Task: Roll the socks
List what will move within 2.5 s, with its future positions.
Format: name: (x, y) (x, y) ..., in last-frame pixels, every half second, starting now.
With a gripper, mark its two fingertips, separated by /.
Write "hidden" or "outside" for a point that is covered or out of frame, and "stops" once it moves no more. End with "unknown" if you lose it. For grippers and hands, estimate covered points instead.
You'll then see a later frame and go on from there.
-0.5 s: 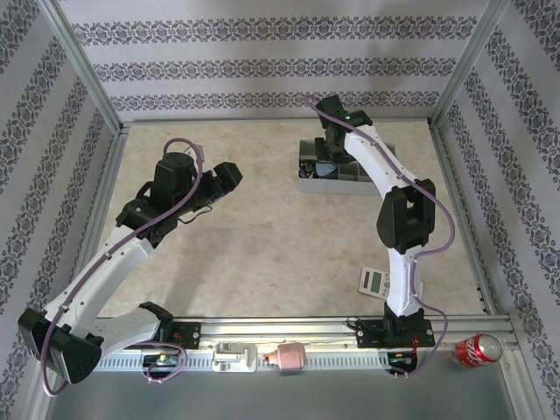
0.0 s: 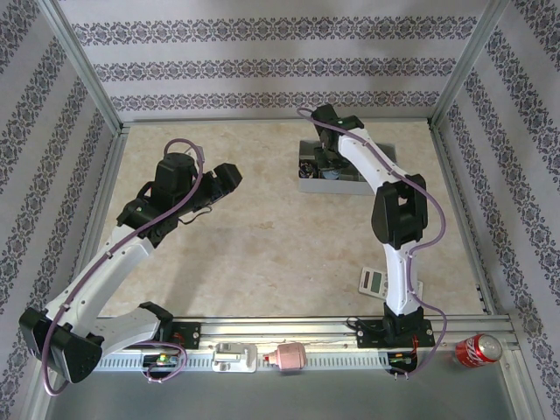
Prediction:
robot's left gripper: (221, 185)/(238, 174) (222, 186)/(240, 175) (224, 188)/(241, 177) (209, 195)/(231, 178) (152, 219)/(185, 208) (152, 210)/(182, 205)
robot's right gripper: (331, 168)/(334, 167) (323, 165)/(342, 163) (326, 167)/(326, 167) (325, 160)/(355, 161) (366, 213)/(399, 212) (365, 193)/(395, 194)

